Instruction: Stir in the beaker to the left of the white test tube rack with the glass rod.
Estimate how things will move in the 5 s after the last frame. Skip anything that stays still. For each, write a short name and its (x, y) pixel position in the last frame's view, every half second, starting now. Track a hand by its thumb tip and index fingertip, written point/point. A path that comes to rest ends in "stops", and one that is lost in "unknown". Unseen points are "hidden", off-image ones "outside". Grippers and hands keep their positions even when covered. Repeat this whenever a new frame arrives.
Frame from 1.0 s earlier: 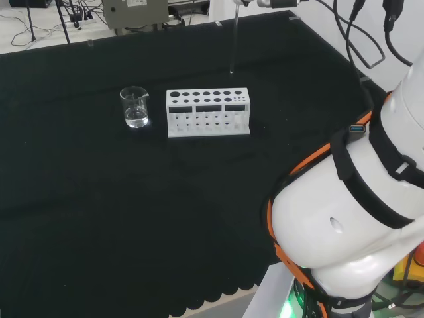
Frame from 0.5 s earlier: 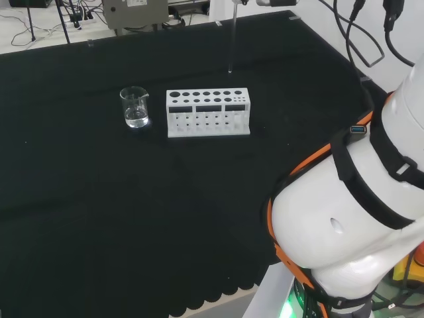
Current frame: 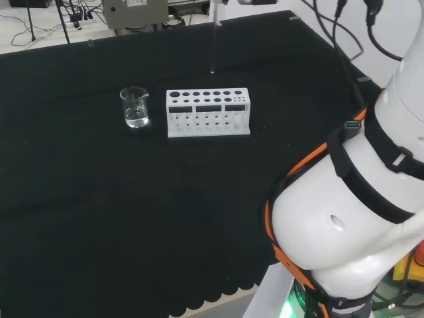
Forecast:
glass rod: (215, 33) (179, 32) (152, 31) (131, 37) (126, 42) (131, 48) (132, 55) (133, 63) (132, 70) (130, 75) (128, 79)
five-fingered robot hand: (219, 1)/(214, 0) outside outside (131, 3)/(126, 0) (125, 9)/(119, 5) (130, 16)/(124, 11) (131, 23)/(125, 18) (132, 31)/(126, 26) (130, 38)/(124, 33) (128, 44)/(122, 39) (125, 50)/(119, 45)

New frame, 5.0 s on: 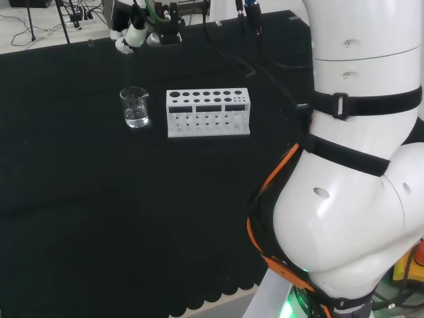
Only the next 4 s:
glass rod: (128, 79) (133, 79) (139, 79) (131, 83) (127, 81) (138, 80) (135, 81) (130, 79) (139, 79)
five-fingered robot hand: (125, 50)/(119, 45) (131, 49)/(125, 45) (137, 49)/(131, 44) (128, 53)/(123, 48) (125, 52)/(119, 47) (135, 50)/(129, 46) (133, 51)/(127, 47) (127, 50)/(121, 44) (136, 49)/(131, 44)

